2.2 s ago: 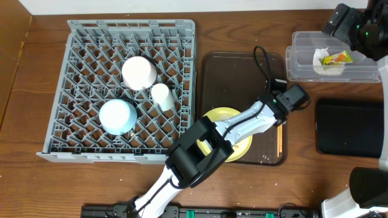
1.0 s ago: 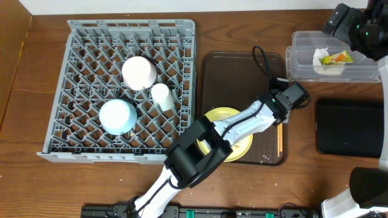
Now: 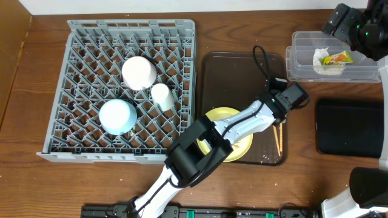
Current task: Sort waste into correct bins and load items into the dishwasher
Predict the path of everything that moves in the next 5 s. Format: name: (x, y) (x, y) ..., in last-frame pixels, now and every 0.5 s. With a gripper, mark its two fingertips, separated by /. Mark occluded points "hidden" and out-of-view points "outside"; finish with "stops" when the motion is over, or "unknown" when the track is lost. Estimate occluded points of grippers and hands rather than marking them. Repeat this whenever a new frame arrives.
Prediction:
wooden chopstick: (274, 122) (271, 122) (262, 120) (257, 119) (264, 117) (236, 89) (198, 70) (176, 67) (180, 77) (182, 86) (182, 88)
left gripper: (272, 117)/(276, 119) (268, 114)/(272, 115) (262, 109)/(266, 111) (259, 105)/(263, 106) (267, 100)/(271, 102) (237, 76)/(241, 78) (198, 60)/(202, 61) (175, 56)/(179, 57) (178, 57)/(183, 58) (177, 57)/(183, 58) (146, 56)/(155, 53)

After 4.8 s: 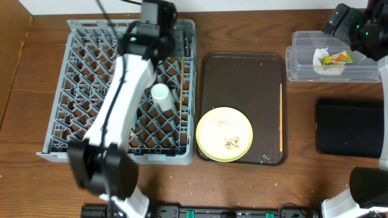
wooden chopstick: (281, 117) (281, 117) (281, 117) (281, 117) (281, 117) (280, 115) (279, 111) (252, 45) (185, 61) (183, 72) (181, 82)
left gripper: (170, 53)/(181, 54) (109, 61)/(116, 50) (81, 70)/(90, 58) (78, 71)/(86, 60) (74, 73)/(82, 62) (73, 73)/(81, 62) (73, 73)/(81, 62) (73, 73)/(81, 62) (75, 76)/(83, 65) stops
right gripper: (325, 31)/(335, 36) (326, 25)/(336, 31) (273, 80)/(286, 83) (274, 94)/(285, 96) (275, 109)/(284, 109) (276, 108)/(283, 109) (277, 105)/(281, 105) (251, 42)/(255, 44) (184, 58)/(187, 59) (188, 59)/(194, 61) (202, 65)/(210, 67)

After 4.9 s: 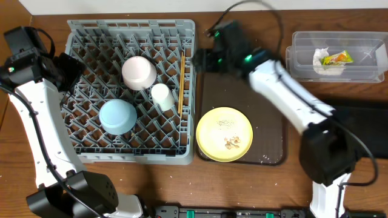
yellow plate: (224, 134) (224, 134) (225, 134) (232, 131) (247, 125) (255, 122) (255, 122) (255, 122) (257, 122) (259, 116) (262, 104)
rice and food scraps: (228, 136) (228, 136) (229, 135) (236, 133) (251, 127) (258, 124) (258, 124) (258, 124) (260, 122) (262, 117) (265, 105)
right gripper: (192, 60)/(199, 62) (239, 86)/(250, 87) (241, 113)/(248, 110) (245, 119)/(250, 114) (254, 109)/(259, 105) (247, 108)/(254, 104) (223, 132)/(231, 127) (224, 136)/(234, 130) (228, 134)/(236, 128) (231, 126)/(237, 121) (233, 111)/(240, 107)

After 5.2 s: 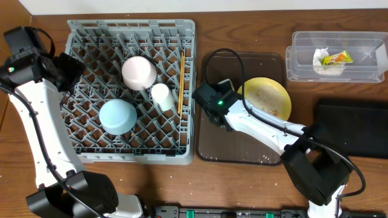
yellow plate: (264, 102) (264, 95) (269, 84) (285, 75) (307, 85) (327, 94) (341, 101) (356, 108) (362, 107) (362, 103) (361, 103)
rice and food scraps: (267, 104) (267, 97) (272, 87) (287, 80) (307, 94) (325, 107) (340, 115) (355, 123) (361, 125) stops
right gripper: (235, 109)/(241, 105) (234, 99)/(241, 96) (239, 85)/(246, 82) (255, 70)/(262, 68) (279, 71)/(286, 69) (303, 73)/(309, 73) (326, 77)/(331, 78) (349, 80)/(354, 82) (360, 79)/(364, 82) (363, 75)/(367, 78) (362, 74)/(367, 78)

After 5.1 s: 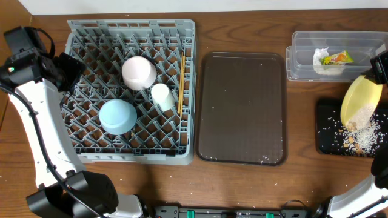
yellow plate: (361, 103) (357, 103) (355, 106) (349, 103) (347, 104) (345, 100) (342, 99) (333, 91) (277, 45) (227, 33) (203, 46)
rice and food scraps: (360, 127) (360, 129) (359, 131) (357, 130) (356, 130) (354, 130) stops
clear plastic bin: (338, 56) (338, 56) (338, 56) (338, 56) (338, 56) (338, 56) (338, 56) (338, 56) (336, 50) stops
right gripper: (362, 74)/(367, 78) (359, 74)/(364, 79) (357, 77)/(362, 82) (352, 74)/(358, 80) (351, 75)/(356, 81) (350, 73)/(356, 79) (349, 72)/(355, 78) (342, 65)/(348, 71) (282, 26)/(287, 31) (231, 16)/(236, 21) (209, 28)/(215, 33)

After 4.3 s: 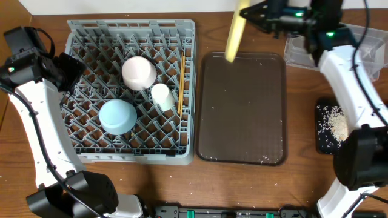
yellow plate: (237, 28) (213, 41) (188, 53) (178, 58) stops
clear plastic bin: (336, 48) (336, 48) (336, 48) (336, 48) (336, 48) (336, 48) (343, 57) (347, 64) stops
yellow-orange snack wrapper: hidden hidden (335, 50) (335, 50) hidden (335, 50) (345, 60) (351, 68) stops
crumpled white napkin: hidden hidden (325, 53) hidden (325, 53) hidden hidden hidden (338, 71) stops
right gripper: (240, 12)/(245, 16) (218, 23)/(224, 28) (196, 35)/(202, 40) (241, 27)/(247, 33) (279, 25)/(288, 30) (279, 42)/(288, 47) (286, 51)/(295, 55) (291, 58)/(301, 61) (297, 51)/(307, 54) (306, 56)/(316, 59) (277, 80)/(283, 95)

